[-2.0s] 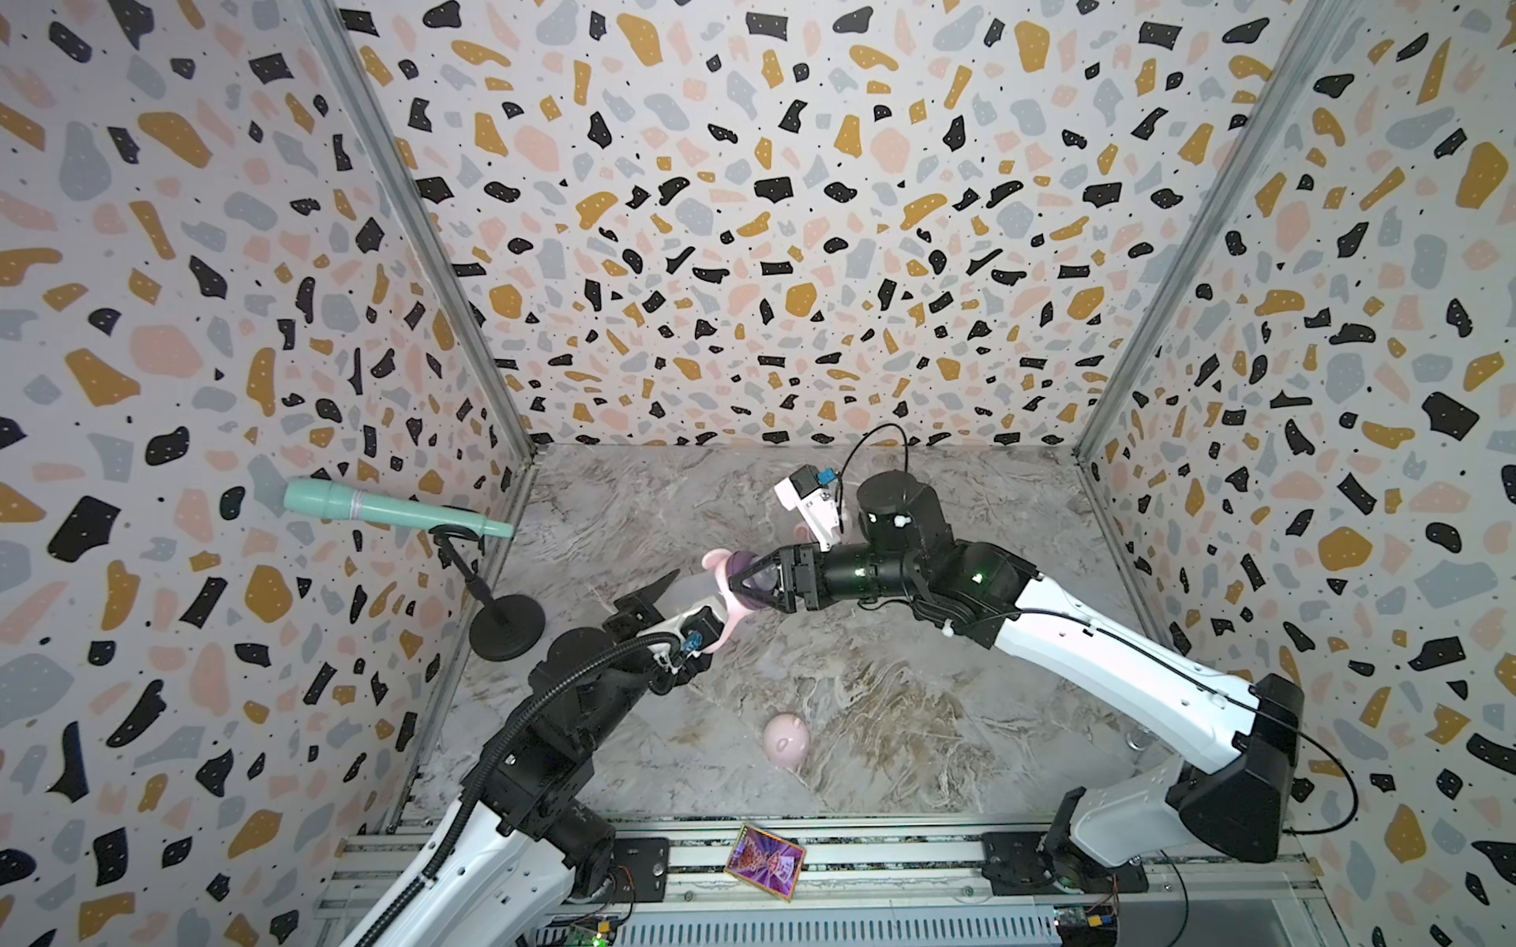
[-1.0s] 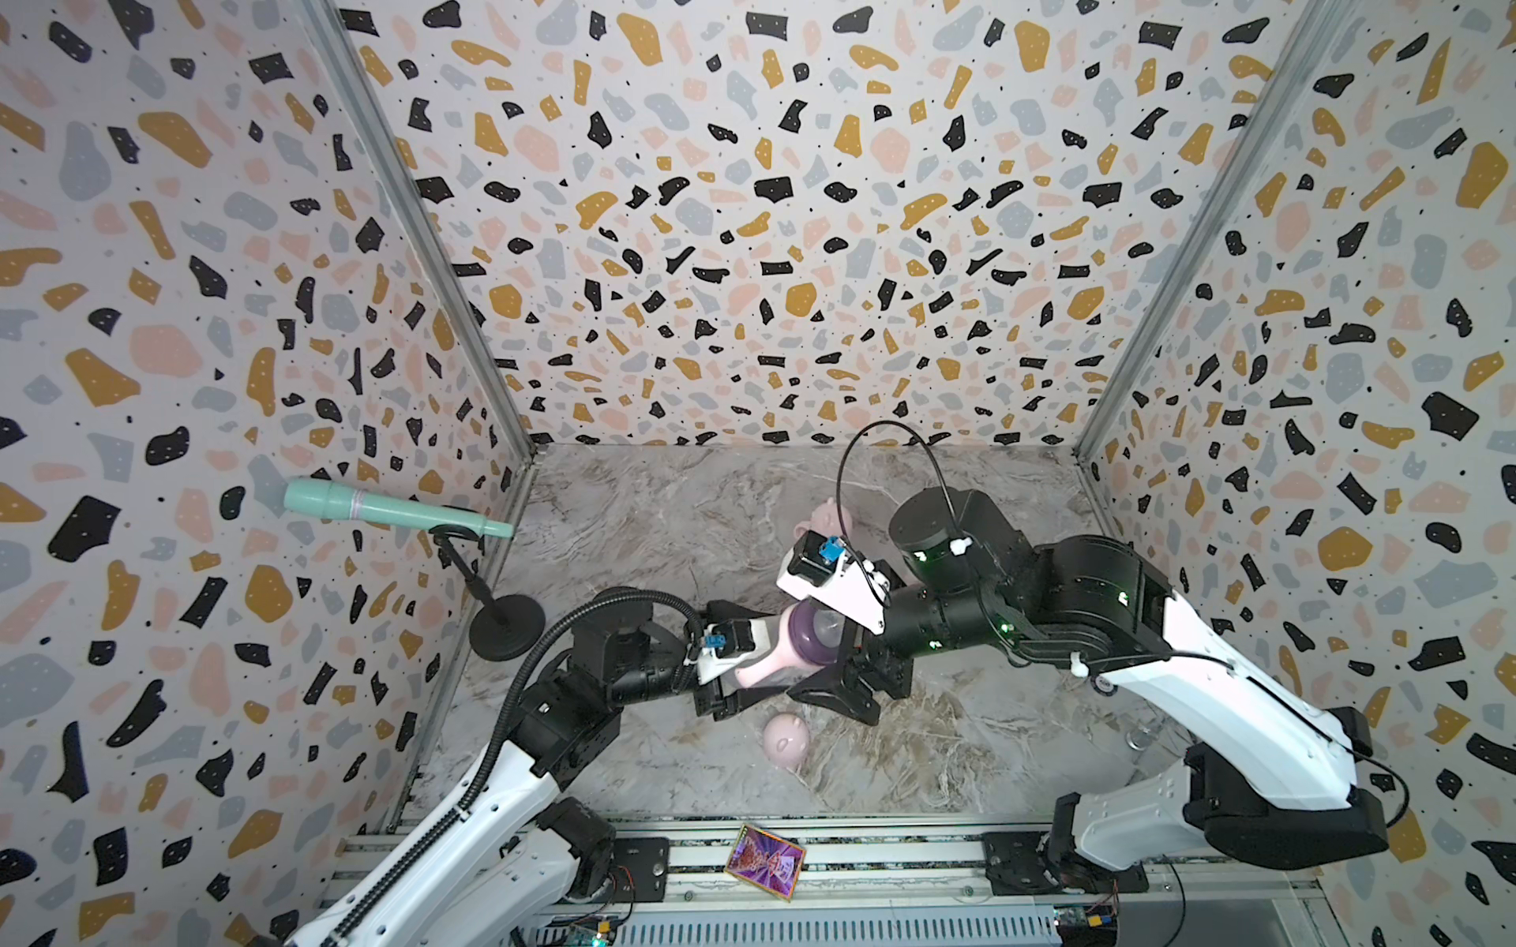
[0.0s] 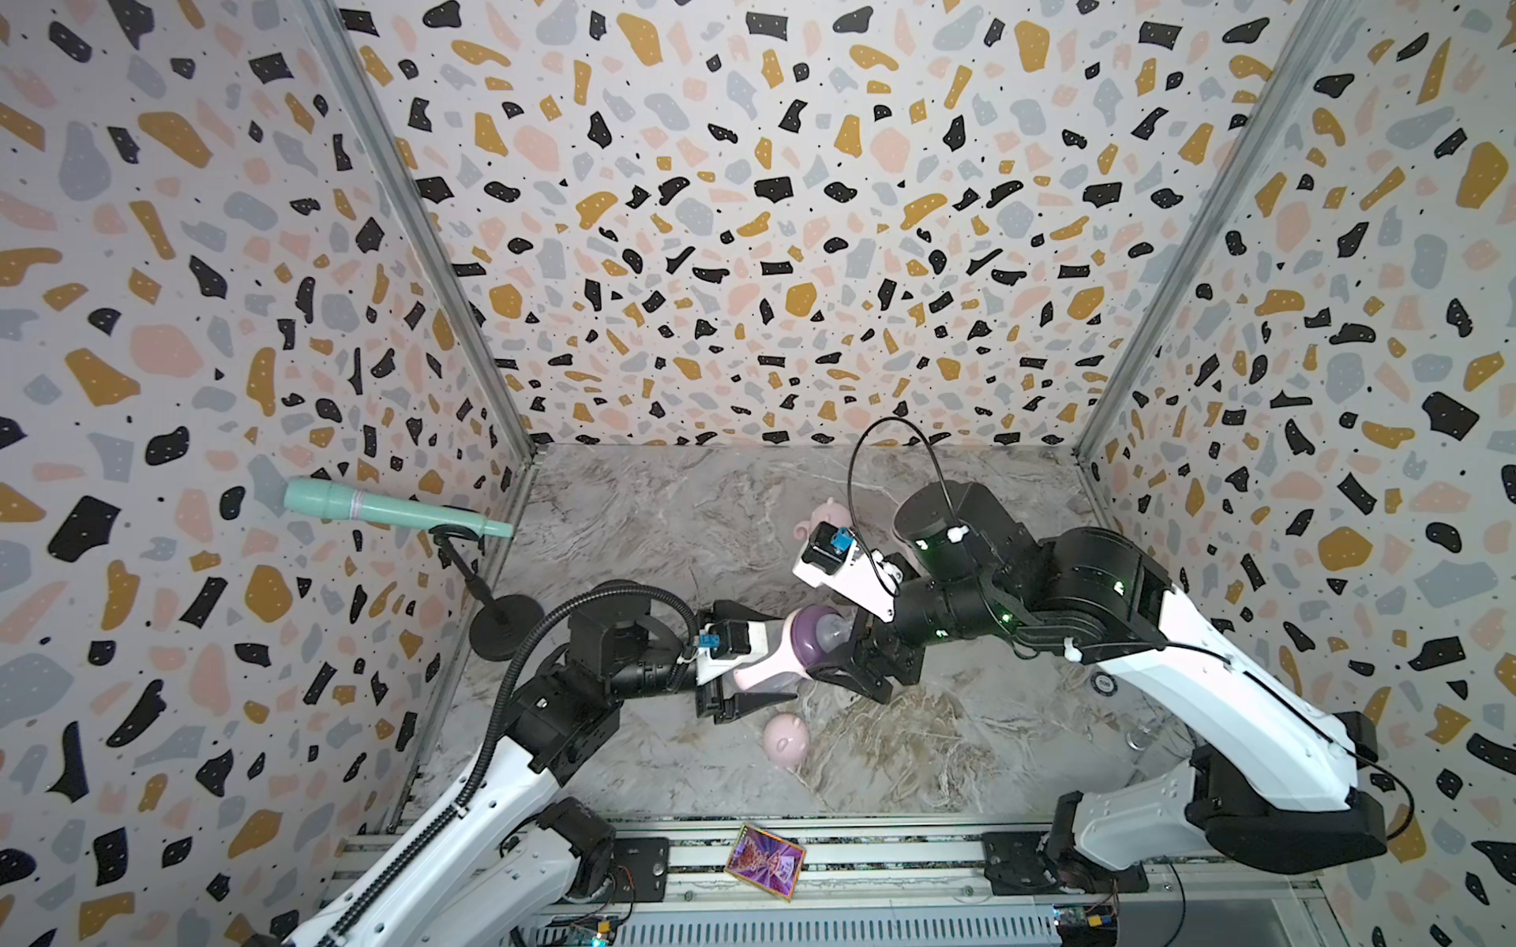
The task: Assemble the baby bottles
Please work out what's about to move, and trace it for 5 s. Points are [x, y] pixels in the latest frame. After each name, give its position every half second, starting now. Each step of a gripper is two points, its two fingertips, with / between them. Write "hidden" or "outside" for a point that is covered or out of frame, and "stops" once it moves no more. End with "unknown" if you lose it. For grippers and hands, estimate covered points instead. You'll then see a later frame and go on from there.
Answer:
clear baby bottle with pink handles: [775, 651] [775, 651] [763, 632] [732, 585] [775, 634] [787, 658] [787, 658] [787, 658] [787, 656] [786, 652] [775, 630]
purple collar with nipple: [822, 637] [822, 637] [810, 613] [779, 561] [827, 620] [843, 649] [841, 649] [841, 650] [843, 646] [843, 642] [830, 616]
robot's left gripper: [786, 629]/[792, 693] [786, 630]/[792, 694] [760, 604]/[779, 662] [707, 555]/[743, 603] [770, 604]/[784, 665] [791, 628]/[792, 694] [791, 630]/[792, 696] [791, 630]/[792, 697] [791, 630]/[792, 696] [790, 627]/[792, 693] [765, 600]/[782, 661]
robot's right gripper: [811, 668]/[835, 599] [811, 670]/[830, 612] [800, 632]/[818, 597] [770, 561]/[786, 559] [839, 635]/[857, 566] [831, 683]/[845, 605] [832, 683]/[843, 609] [829, 684]/[841, 607] [824, 682]/[838, 609] [827, 673]/[836, 619] [817, 643]/[824, 597]

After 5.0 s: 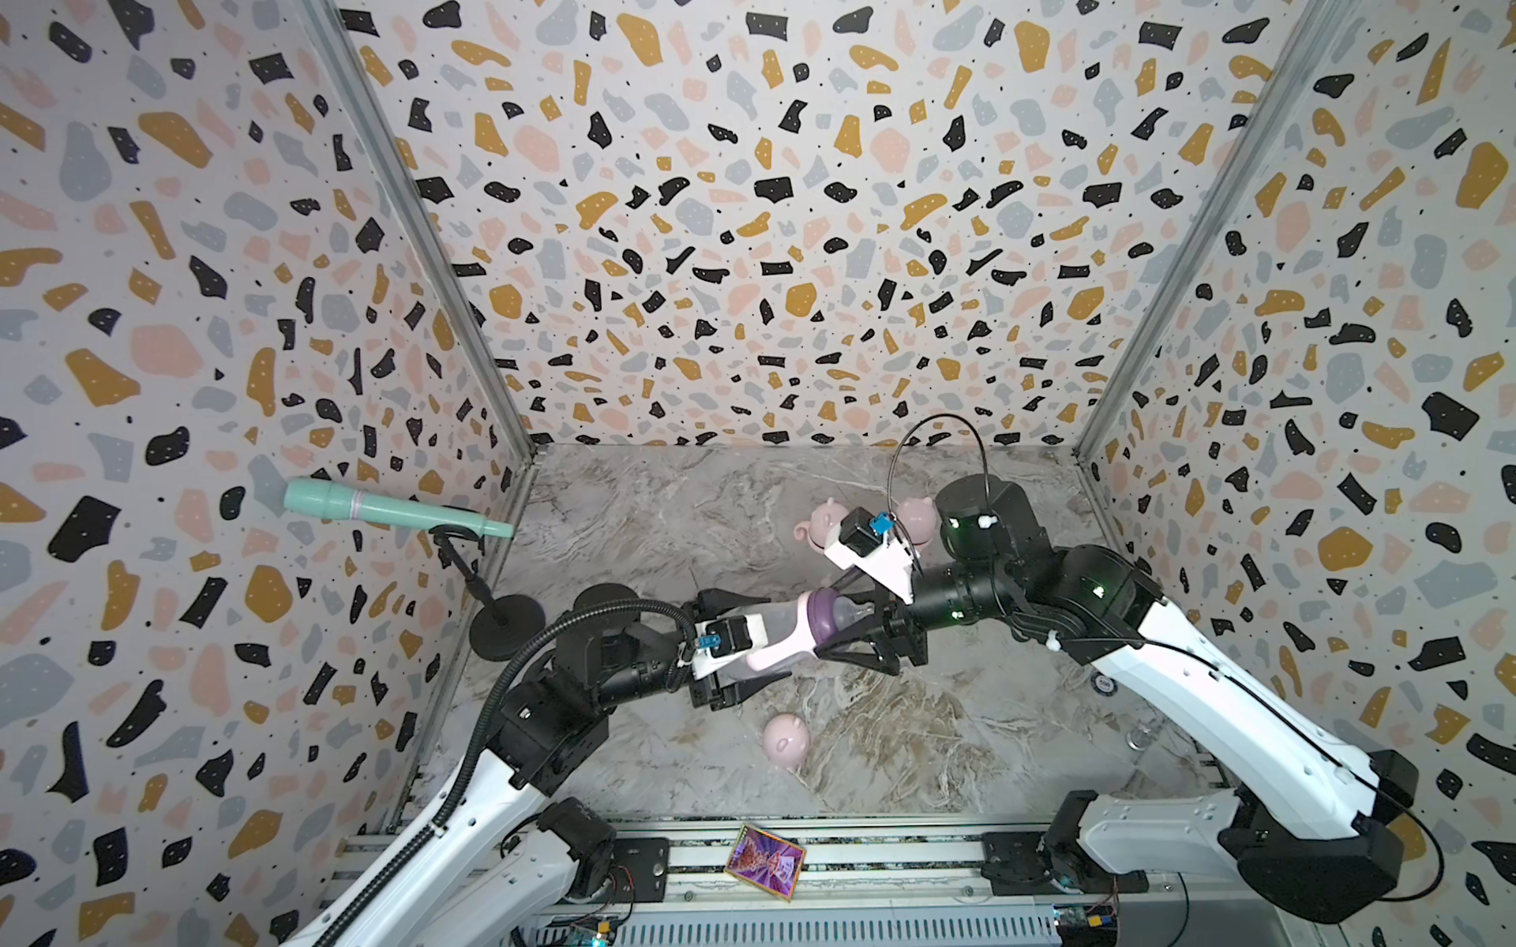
clear baby bottle with pink handles: [777, 632] [755, 607] [750, 601] [761, 608] [794, 649] [797, 645] [810, 617] [853, 615] [858, 628] stops
purple collar with nipple: [831, 618] [809, 588] [802, 580] [817, 591] [856, 639] [860, 635] [857, 608] [857, 601] hidden hidden hidden
robot's left gripper: [767, 601]/[783, 663] [739, 576]/[766, 633] [732, 571]/[761, 626] [756, 584]/[776, 643] [794, 619]/[796, 685] [799, 621]/[799, 688] [742, 573]/[783, 637] [660, 567]/[725, 590] [653, 574]/[719, 596] stops
robot's right gripper: [818, 645]/[825, 599] [797, 611]/[802, 574] [789, 596]/[797, 568] [826, 609]/[837, 550] [838, 684]/[840, 598] [827, 672]/[831, 614] [836, 628]/[855, 578] [854, 626]/[879, 590] [848, 639]/[873, 607] [850, 641]/[875, 611] [844, 643]/[882, 601]

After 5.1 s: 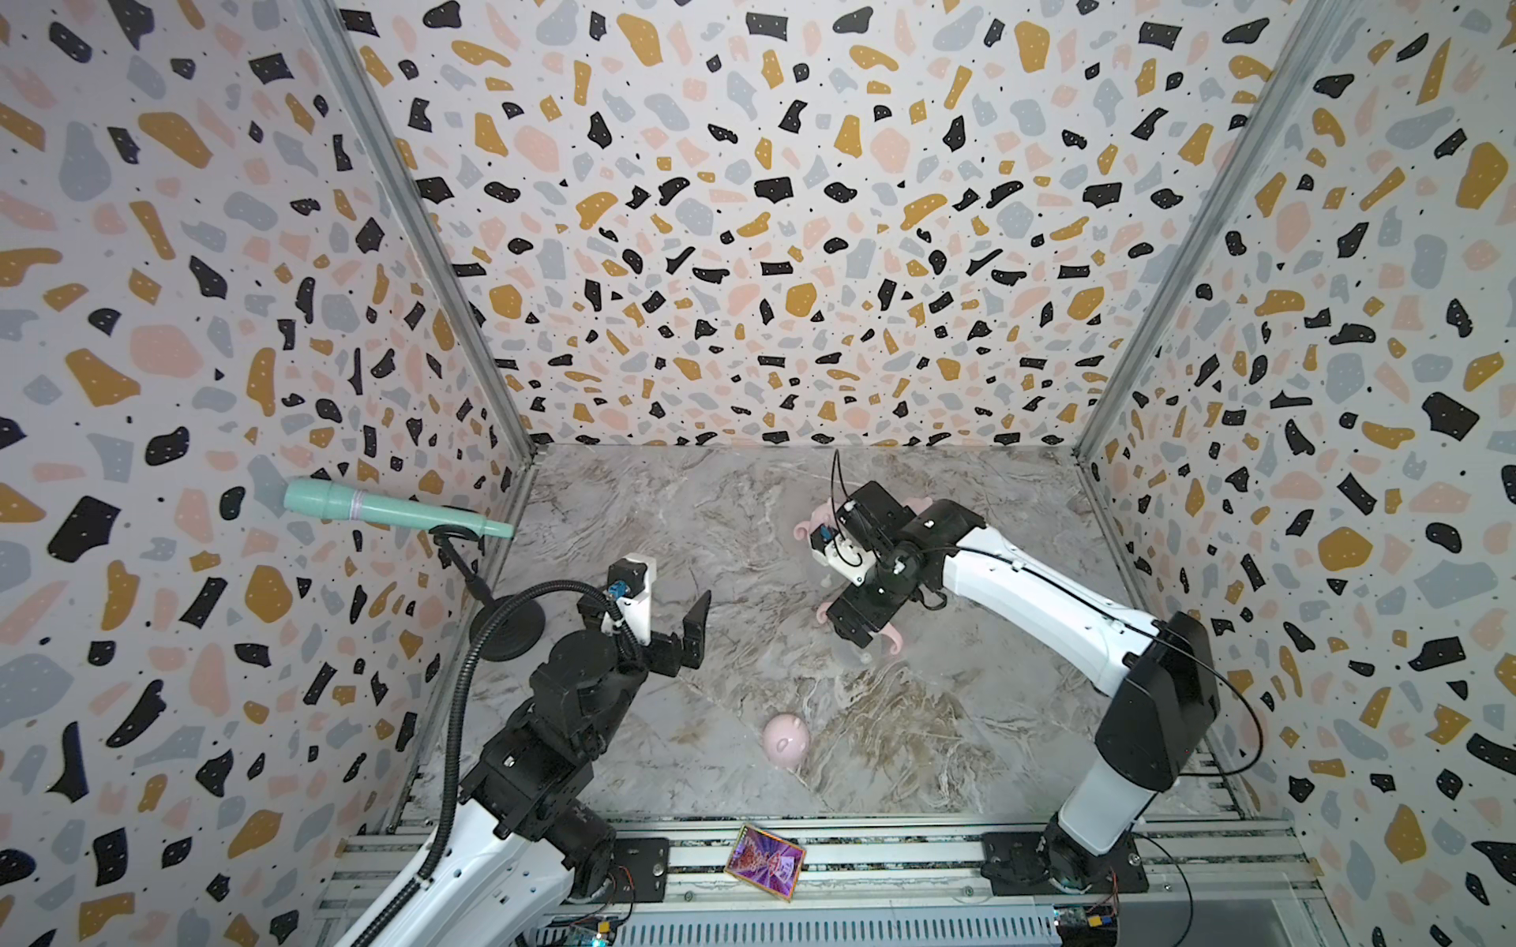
pink dome cap: [787, 739] [787, 739] hidden hidden hidden [831, 547] [849, 577] [862, 602] stops
robot's left gripper: [638, 575]/[706, 592] [616, 578]/[687, 585] [607, 582]/[679, 587] [601, 587]/[674, 591] [602, 588]/[674, 593] [616, 582]/[687, 589] [655, 581]/[720, 597] stops
robot's right gripper: [837, 632]/[876, 588] [789, 726]/[817, 665] [777, 761]/[810, 706] [769, 759]/[799, 718] [775, 748]/[799, 716] [811, 572]/[842, 547] [845, 587]/[875, 563] [855, 612]/[883, 588] stops

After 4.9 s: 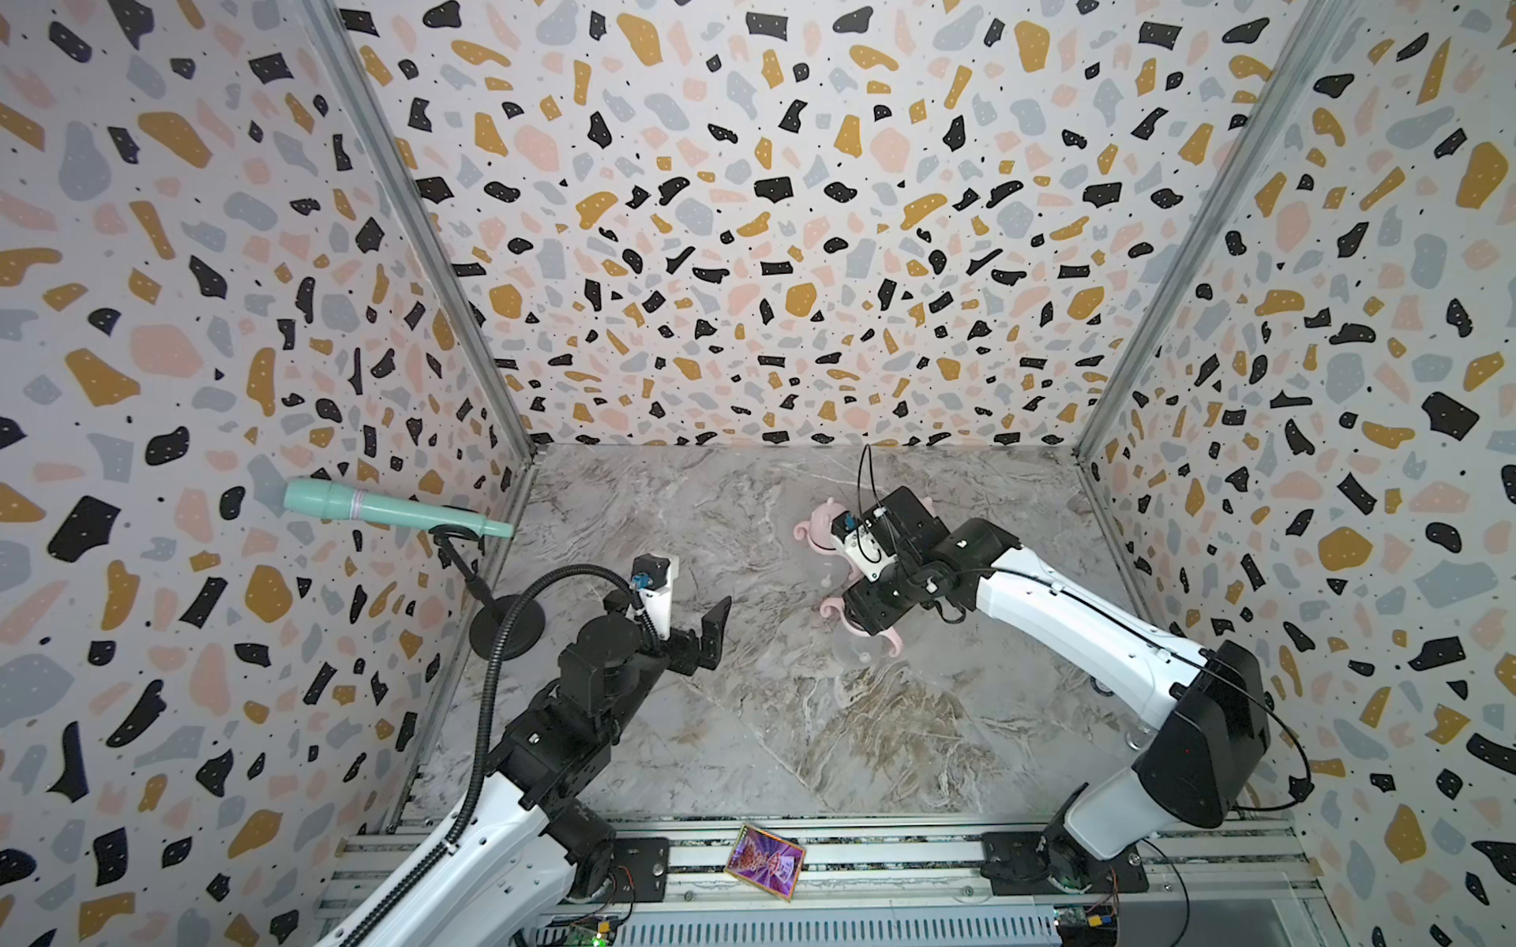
robot's left gripper: [663, 581]/[727, 599] [668, 581]/[730, 602] [699, 577]/[745, 594] [770, 562]/[795, 577] [811, 565]/[830, 584] [827, 572]/[845, 593] [832, 573]/[849, 594] [834, 573]/[851, 594] [826, 553]/[851, 575] [789, 520]/[825, 534] [819, 555]/[845, 567]
robot's right gripper: [849, 613]/[880, 588] [846, 613]/[880, 584] [847, 602]/[885, 569] [892, 630]/[913, 613] [891, 635]/[907, 624] [890, 636]/[904, 625] [883, 633]/[895, 624] [880, 625]/[892, 616] [879, 613]/[895, 600] [868, 569]/[884, 558] [864, 577]/[875, 570]

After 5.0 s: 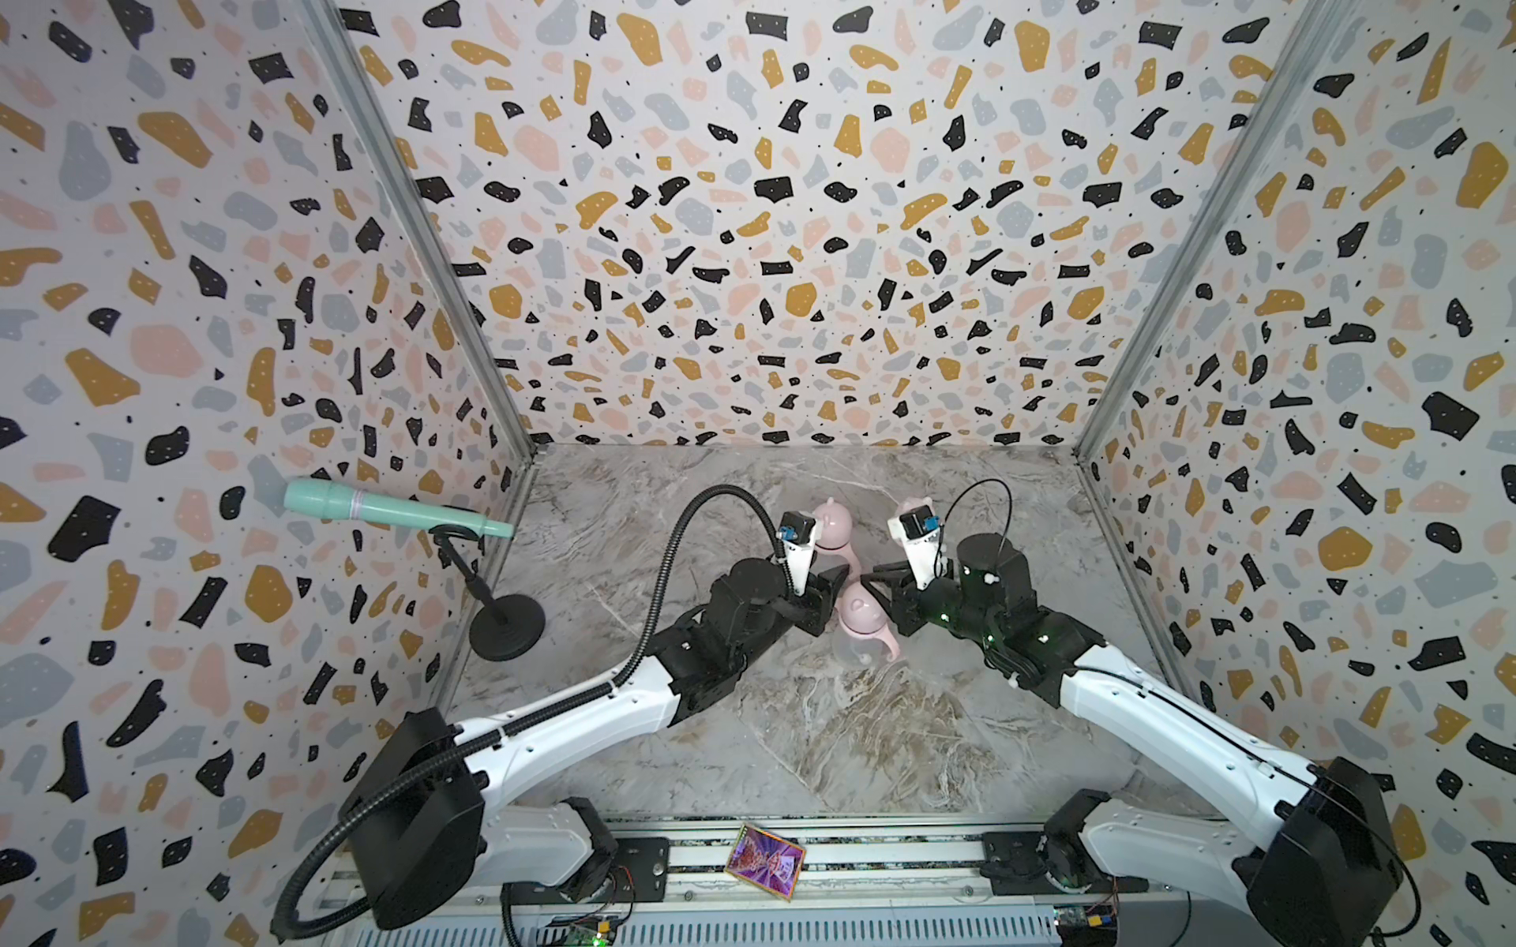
robot's left gripper: [819, 555]/[845, 567] [836, 571]/[860, 583] [850, 575]/[866, 583] [855, 578]/[863, 582] [842, 581]/[846, 583] [846, 581]/[849, 582] [847, 581]/[849, 581] [848, 581]/[850, 582] [858, 580]/[864, 583] [829, 561]/[844, 566] [711, 577]/[751, 582]

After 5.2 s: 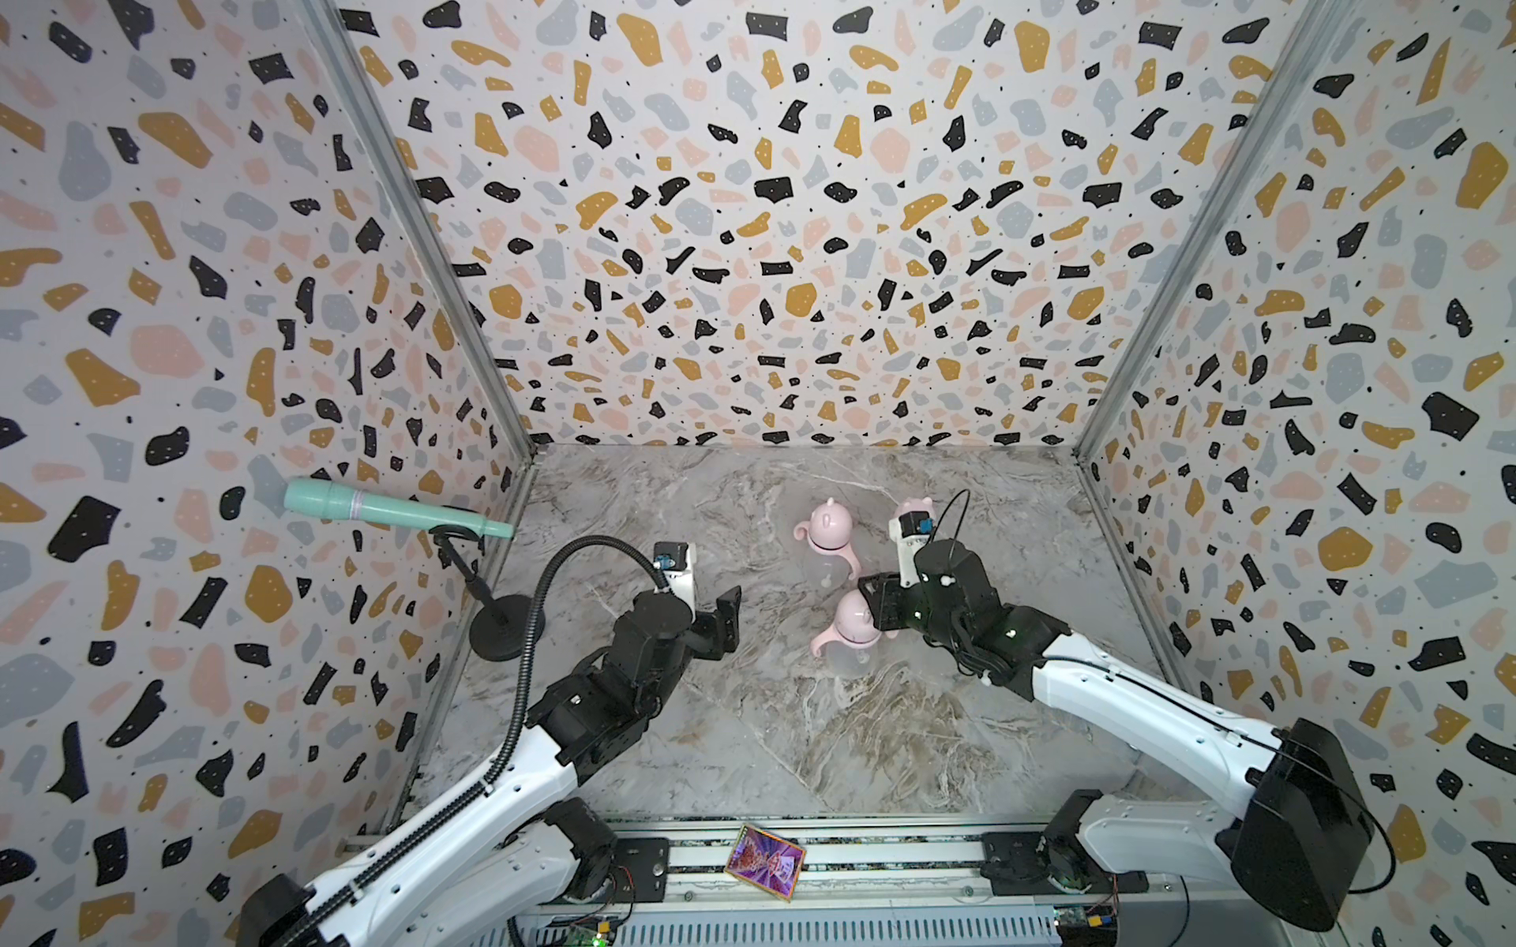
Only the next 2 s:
robot's left gripper: [685, 587]/[737, 591] [638, 594]/[704, 592] [569, 616]/[634, 599] [562, 601]/[625, 586] [564, 601]/[626, 588]
robot's right gripper: [861, 583]/[874, 582] [864, 543]/[900, 539] [984, 590]/[1047, 594] [1008, 603]/[1068, 613] [986, 579]/[1045, 581]

